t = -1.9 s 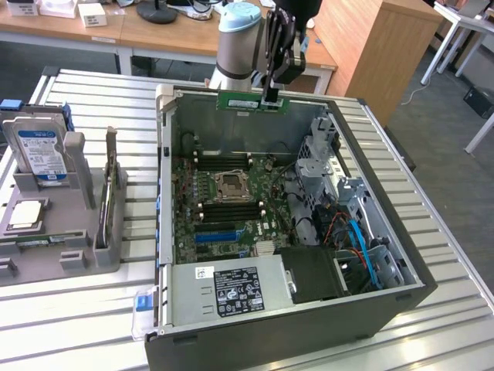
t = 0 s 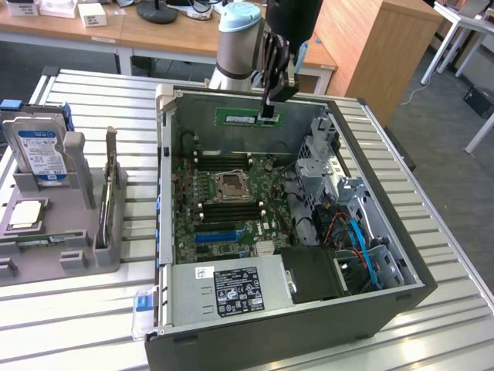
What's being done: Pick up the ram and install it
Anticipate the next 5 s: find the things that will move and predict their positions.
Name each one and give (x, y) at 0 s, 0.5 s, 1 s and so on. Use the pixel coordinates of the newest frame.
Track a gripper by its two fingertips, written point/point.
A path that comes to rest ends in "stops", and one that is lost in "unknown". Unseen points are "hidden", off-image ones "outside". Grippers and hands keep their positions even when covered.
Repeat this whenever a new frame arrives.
green RAM stick: (249, 119) (249, 124) (248, 128) (246, 132) (246, 137) (245, 142) (245, 143) (245, 145) (245, 147) stops
black robot gripper: (266, 118)/(266, 114) (266, 123)/(266, 119) (265, 128)/(265, 124) (263, 132)/(263, 128) (263, 137)/(263, 134) (262, 142)/(262, 138) (261, 144)/(261, 140) (261, 146)/(261, 142) (262, 148)/(262, 144) stops

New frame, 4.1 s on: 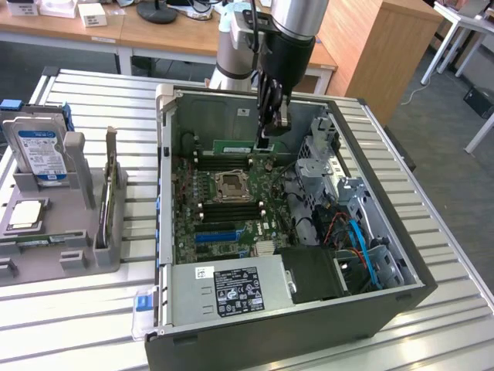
green RAM stick: (245, 148) (245, 149) (245, 150) (245, 151) (245, 154) (244, 158) (244, 161) (243, 164) (242, 166) (242, 168) (241, 171)
black robot gripper: (262, 148)/(262, 145) (262, 150)/(262, 146) (262, 151)/(262, 147) (262, 152)/(262, 148) (262, 154)/(262, 150) (261, 158)/(261, 154) (260, 162)/(260, 158) (259, 164)/(259, 161) (258, 167)/(258, 163) (258, 169)/(258, 165) (257, 171)/(257, 168)

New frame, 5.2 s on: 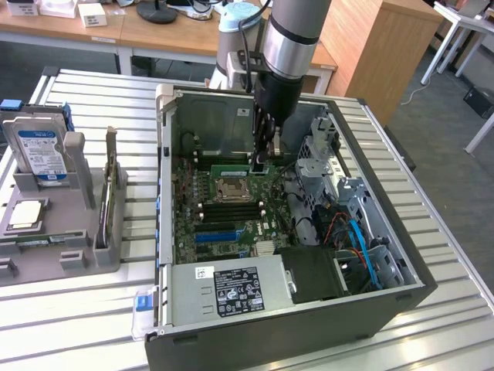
green RAM stick: (241, 172) (241, 172) (240, 172) (240, 172) (239, 174) (238, 177) (238, 180) (238, 182) (237, 185) stops
black robot gripper: (257, 172)/(257, 169) (257, 173)/(257, 169) (256, 173)/(256, 169) (256, 173)/(256, 169) (255, 174)/(255, 171) (254, 178)/(254, 174) (254, 180)/(254, 176) (253, 183)/(253, 179) (252, 185)/(252, 181) stops

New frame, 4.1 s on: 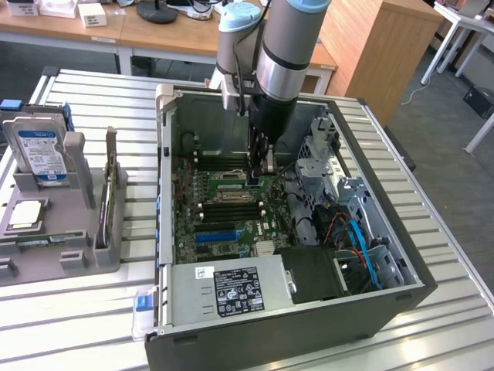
green RAM stick: (237, 185) (237, 187) (236, 189) (236, 191) (235, 192) (235, 193) (235, 194) stops
black robot gripper: (252, 185)/(252, 182) (252, 187)/(252, 183) (252, 189)/(252, 185) (251, 191)/(251, 187) (251, 192)/(251, 189) (251, 193)/(251, 189) (251, 194)/(251, 190) stops

